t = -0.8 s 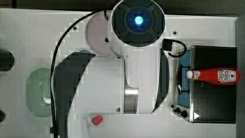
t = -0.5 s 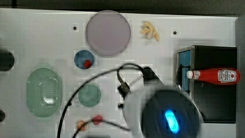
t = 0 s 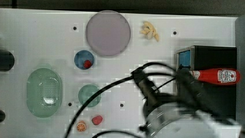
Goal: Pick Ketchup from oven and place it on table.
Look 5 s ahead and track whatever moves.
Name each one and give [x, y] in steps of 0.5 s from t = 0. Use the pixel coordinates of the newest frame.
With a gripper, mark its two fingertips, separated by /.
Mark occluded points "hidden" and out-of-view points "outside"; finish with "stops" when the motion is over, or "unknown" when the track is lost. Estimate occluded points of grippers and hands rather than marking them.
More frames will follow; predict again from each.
red ketchup bottle: [216, 76] [216, 76] [216, 76] [216, 76] [216, 72] [215, 75] [218, 73] [214, 71] [207, 70] hidden hidden
gripper: [160, 103]/[142, 76] [192, 101]/[184, 77] [212, 100]/[209, 77] [232, 93]/[231, 73] [229, 89]/[230, 69] [223, 88]/[224, 70] [223, 85]/[224, 71] [227, 82]/[226, 67] [196, 65]/[189, 49] [135, 54]/[123, 41] [120, 70]/[111, 59]

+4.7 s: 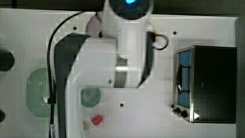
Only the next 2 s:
gripper: [121, 62]/[109, 49] [124, 80]/[116, 69] [133, 84]/[128, 74] [135, 89]/[128, 76] [130, 78]/[120, 62]

